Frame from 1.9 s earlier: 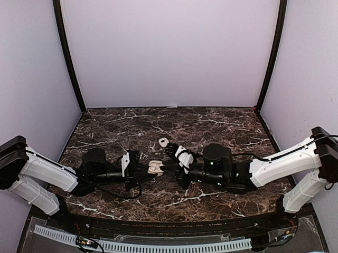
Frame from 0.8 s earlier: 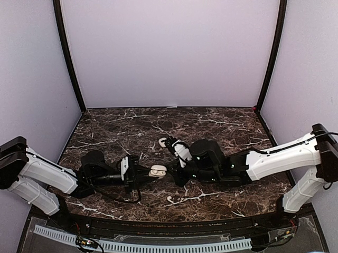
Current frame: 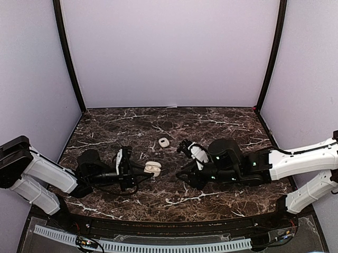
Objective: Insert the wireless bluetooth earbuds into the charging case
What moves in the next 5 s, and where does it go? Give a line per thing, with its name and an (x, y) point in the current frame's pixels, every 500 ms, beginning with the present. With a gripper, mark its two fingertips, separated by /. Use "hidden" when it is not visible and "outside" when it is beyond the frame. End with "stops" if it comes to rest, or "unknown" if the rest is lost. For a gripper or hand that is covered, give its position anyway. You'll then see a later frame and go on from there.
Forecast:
white charging case: (153, 169) (149, 169) (148, 172) (143, 172) (139, 172) (137, 172) (135, 173) (139, 180) (146, 173) (146, 165) (146, 163)
white earbud: (168, 201) (168, 201) (168, 201) (168, 201) (168, 201) hidden hidden (163, 177) (161, 166) (158, 152) (152, 157)
robot's left gripper: (150, 170)/(150, 175) (145, 170)/(146, 174) (145, 175)/(146, 177) (141, 175)/(142, 177) (136, 173)/(137, 175) (134, 175)/(135, 177) (132, 176)/(133, 178) (135, 182)/(135, 185) (144, 177)/(143, 181) (144, 167)/(145, 172) (144, 165)/(145, 171)
robot's right gripper: (177, 175)/(182, 169) (171, 190)/(176, 185) (167, 186)/(172, 181) (168, 193)/(173, 187) (163, 197)/(168, 191) (165, 202)/(169, 198) (165, 201)/(167, 199) (160, 176)/(161, 174) (160, 164)/(161, 162) (157, 152)/(158, 150) (152, 158)/(153, 156)

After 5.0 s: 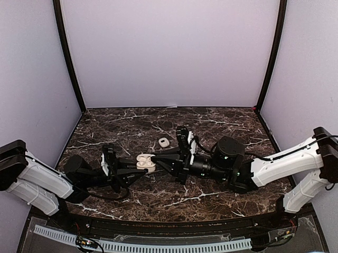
white earbud: (152, 157) (151, 158) (152, 160) (154, 161) (156, 161) stops
robot's right gripper: (152, 158)/(153, 156) (152, 160)/(153, 157) (154, 160)/(155, 158) (158, 159)/(162, 152) (164, 157)/(165, 157) (159, 162)/(159, 161) (158, 163)/(158, 162) (161, 172)/(162, 171) (167, 161)/(167, 160) (158, 171)/(158, 171) (157, 171)/(157, 171)

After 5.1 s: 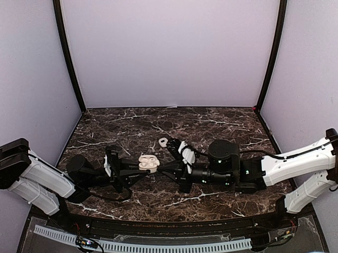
white charging case: (149, 163) (149, 164) (148, 163) (148, 163) (150, 166) (150, 167) (150, 167) (150, 167) (150, 167) (151, 168) (151, 174)
white earbud: (157, 162) (156, 163) (156, 163) (155, 164) (157, 168) (157, 168) (157, 168) (157, 168) (157, 168) (158, 170) (158, 176)
robot's left gripper: (147, 166)/(147, 172) (147, 166)/(147, 172) (147, 166)/(147, 171) (147, 166)/(147, 172) (148, 169)/(148, 175) (149, 169)/(148, 175) (149, 170)/(148, 176) (149, 170)/(148, 176) (149, 170)/(148, 176) (150, 171)/(150, 177) (148, 177)/(147, 182)
robot's right gripper: (158, 170)/(158, 170) (164, 162)/(164, 161) (157, 170)/(157, 169) (154, 173)/(155, 172) (166, 165)/(166, 164) (164, 171)/(164, 171) (160, 175)/(160, 174) (157, 174)/(157, 173) (153, 178)/(154, 175) (163, 181)/(163, 175) (170, 182)/(171, 175)

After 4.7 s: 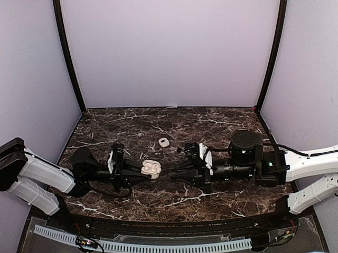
white charging case: (151, 169) (151, 177) (151, 179) (151, 176) (150, 172) (148, 170) (146, 168) (144, 166) stops
white earbud: (158, 171) (157, 180) (157, 181) (156, 178) (155, 174) (153, 172) (151, 170) (148, 168) stops
robot's left gripper: (149, 171)/(148, 176) (148, 179)/(147, 184) (148, 180)/(147, 185) (149, 178)/(148, 183) (147, 174)/(147, 179) (145, 174)/(146, 179) (143, 173)/(144, 178) (141, 170)/(142, 175) stops
robot's right gripper: (171, 178)/(171, 171) (165, 183)/(165, 176) (161, 184)/(161, 180) (159, 184)/(159, 179) (157, 179)/(158, 175) (155, 178)/(156, 175) (152, 176)/(154, 174) (154, 182)/(159, 175) (160, 182)/(168, 172) (155, 171)/(164, 165) (152, 170)/(160, 165)

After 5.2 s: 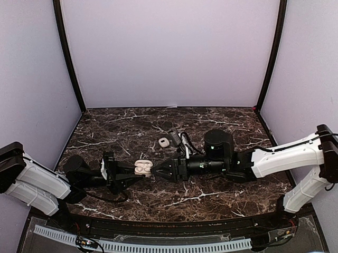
white charging case: (143, 168) (143, 168) (143, 168) (143, 169) (144, 171) (146, 169) (143, 161) (136, 154) (137, 152) stops
robot's left gripper: (142, 170)/(142, 176) (142, 170)/(142, 176) (142, 170)/(142, 176) (141, 170)/(142, 176) (143, 173)/(143, 179) (147, 174)/(147, 180) (137, 155)/(139, 156) (132, 157)/(133, 156) (130, 153)/(135, 146) (116, 148)/(127, 142) (106, 150)/(119, 143)
robot's right gripper: (152, 171)/(159, 166) (150, 172)/(156, 168) (149, 170)/(155, 168) (149, 168)/(155, 166) (162, 154)/(162, 154) (149, 168)/(149, 168) (182, 146)/(184, 145) (217, 156)/(235, 153) (227, 162)/(246, 165) (222, 161)/(241, 163) (224, 166)/(237, 169)

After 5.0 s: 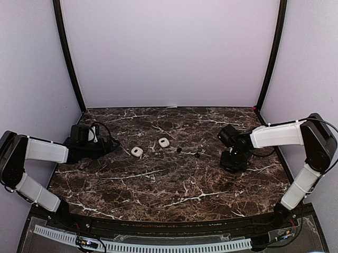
black charging case: (229, 168) (209, 160) (189, 162) (181, 164) (174, 171) (171, 178) (170, 181) (169, 181) (162, 178) (160, 178) (163, 177)
robot's left gripper: (106, 150)/(119, 144) (108, 148)/(118, 142) (101, 151)/(111, 142) (122, 166)/(130, 163) (139, 168)/(147, 167) (162, 171)/(168, 170) (164, 179)/(170, 179) (168, 182)/(171, 183) (160, 178)/(162, 179) (158, 179)/(159, 181) (160, 178)/(160, 181)
robot's right gripper: (223, 166)/(238, 169) (207, 159)/(222, 161) (182, 159)/(197, 156) (175, 170)/(187, 162) (169, 178)/(179, 164) (165, 187)/(173, 171) (165, 189)/(173, 173) (164, 189)/(172, 173) (163, 194)/(174, 170) (174, 173)/(177, 157) (172, 180)/(171, 172)

